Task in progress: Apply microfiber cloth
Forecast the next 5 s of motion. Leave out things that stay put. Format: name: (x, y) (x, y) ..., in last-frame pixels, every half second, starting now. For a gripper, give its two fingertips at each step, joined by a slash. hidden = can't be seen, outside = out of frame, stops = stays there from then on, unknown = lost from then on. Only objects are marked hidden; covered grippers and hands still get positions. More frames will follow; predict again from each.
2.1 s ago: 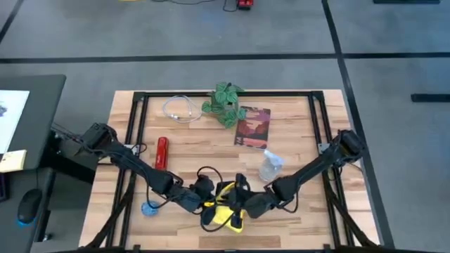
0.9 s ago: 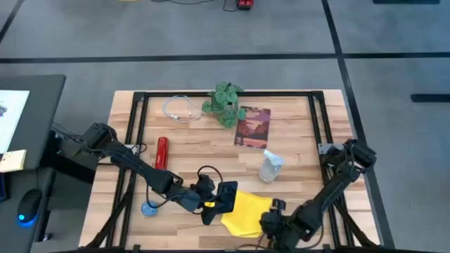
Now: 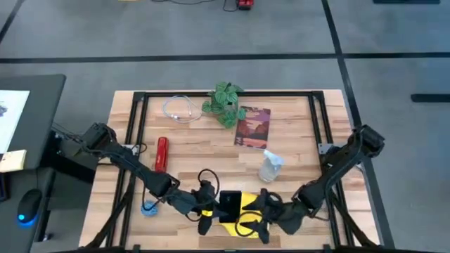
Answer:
black smartphone: (230, 207) (231, 210) (238, 208) (253, 208) (258, 203) (256, 199) (254, 197) (252, 209) (246, 216) (244, 214) (243, 213)
yellow microfiber cloth: (247, 214) (247, 214) (247, 214) (247, 214) (245, 213) (238, 212) (233, 209) stops
left gripper: (226, 208)/(226, 212) (223, 211)/(224, 217) (223, 210)/(224, 219) (233, 216)/(233, 225) (237, 207)/(237, 216) (231, 205)/(231, 209) (224, 206)/(224, 209) (219, 208)/(222, 218) (227, 203)/(226, 214) (234, 193)/(232, 205) (238, 197)/(236, 209)
right gripper: (243, 208)/(240, 223) (235, 203)/(234, 214) (237, 204)/(237, 208) (252, 205)/(252, 209) (258, 201)/(258, 205) (255, 197)/(255, 201) (253, 195)/(253, 200) (251, 206)/(251, 211) (245, 212)/(245, 216) (242, 211)/(242, 215) (242, 210)/(242, 214)

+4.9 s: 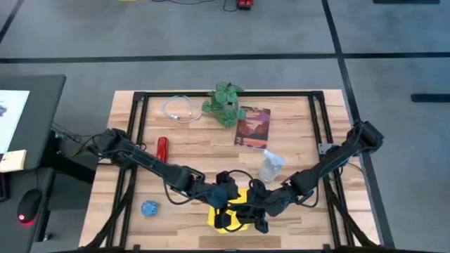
black smartphone: (243, 213) (243, 212) (228, 206) (220, 203) (220, 204) (222, 203) (222, 203) (226, 200) (230, 197) stops
left gripper: (239, 196)/(237, 209) (236, 200)/(234, 210) (230, 201)/(230, 206) (226, 202)/(226, 205) (222, 201)/(222, 205) (223, 200)/(223, 204) (223, 201)/(223, 205) (227, 198)/(227, 202) (231, 195)/(231, 199) stops
right gripper: (242, 210)/(242, 214) (241, 208)/(242, 214) (245, 206)/(246, 214) (247, 205)/(248, 212) (246, 202)/(247, 208) (252, 206)/(253, 210) (237, 208)/(239, 212) (231, 207)/(233, 210) (232, 204)/(234, 208) stops

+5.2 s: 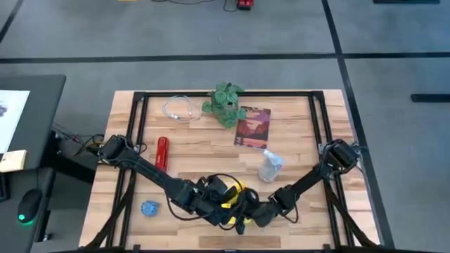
yellow microfiber cloth: (234, 203) (235, 204) (236, 205) (237, 205) (239, 206) (243, 208) (241, 206) (240, 205) (242, 206) stops
right gripper: (231, 203)/(231, 207) (230, 204)/(231, 207) (230, 204)/(231, 208) (231, 204)/(232, 208) (235, 206)/(236, 210) (246, 214)/(247, 218) (239, 208)/(239, 211) (233, 203)/(234, 207) (236, 209)/(236, 212) (239, 211)/(239, 215) (243, 209)/(243, 213)

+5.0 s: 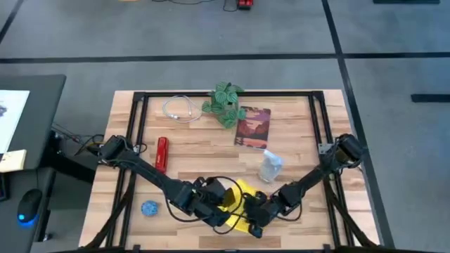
black smartphone: (226, 197) (226, 197) (225, 197) (225, 197) (225, 197) (225, 197) (219, 196) (209, 196) (200, 195) (208, 199) (213, 211)
yellow microfiber cloth: (244, 207) (245, 207) (243, 205) (240, 204) (238, 203) (240, 202) (244, 204) (249, 207) (255, 209) stops
left gripper: (226, 196)/(226, 200) (226, 196)/(226, 200) (226, 196)/(226, 199) (226, 196)/(226, 199) (226, 195)/(226, 199) (226, 195)/(226, 199) (219, 195)/(219, 198) (210, 193)/(209, 197) (200, 192)/(200, 196) (207, 195)/(206, 198) (206, 203)/(203, 207)
right gripper: (243, 209)/(243, 213) (249, 209)/(250, 213) (242, 206)/(243, 209) (235, 202)/(236, 206) (228, 199)/(229, 202) (227, 200)/(227, 204) (235, 198)/(235, 204) (248, 194)/(248, 203) (262, 190)/(260, 202) (245, 194)/(246, 207) (226, 189)/(230, 200)

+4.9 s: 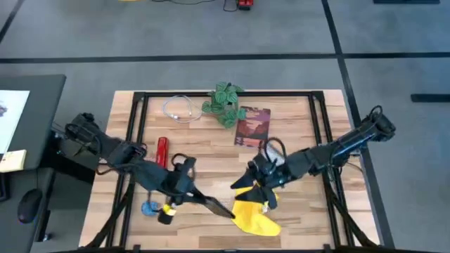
black smartphone: (217, 207) (199, 224) (184, 228) (183, 227) (186, 228) (191, 232) (194, 233) (188, 228) (189, 206) (200, 171) (203, 165)
left gripper: (210, 200)/(208, 204) (188, 214)/(185, 219) (175, 220)/(173, 224) (175, 221)/(173, 225) (180, 223)/(178, 227) (187, 227)/(184, 231) (185, 224)/(183, 228) (178, 205)/(174, 212) (165, 178)/(163, 189) (159, 170)/(161, 179) (158, 166)/(160, 174)
right gripper: (231, 187)/(235, 198) (210, 197)/(212, 209) (196, 212)/(201, 220) (190, 216)/(198, 222) (183, 217)/(195, 222) (188, 223)/(200, 232) (195, 228)/(202, 241) (193, 230)/(195, 235) (194, 212)/(196, 216) (200, 179)/(201, 184) (208, 166)/(214, 173)

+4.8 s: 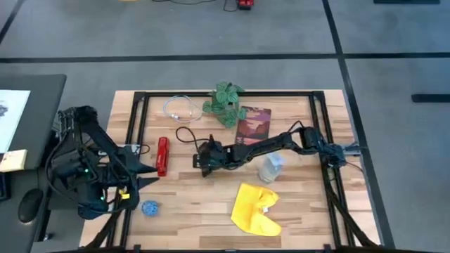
left gripper: (157, 169)/(160, 179) (158, 160)/(160, 168) (167, 153)/(169, 159) (191, 148)/(191, 153) (214, 144)/(213, 148) (206, 131)/(206, 133) (188, 131)/(188, 133) (186, 136)/(186, 138) (187, 144)/(187, 146) stops
right gripper: (202, 171)/(204, 176) (218, 159)/(229, 169) (239, 150)/(254, 161) (270, 143)/(279, 151) (301, 137)/(304, 142) (297, 135)/(301, 139) (298, 117)/(300, 120) (297, 130)/(299, 132) (300, 136)/(301, 138) (296, 142)/(297, 144) (293, 149)/(294, 151)

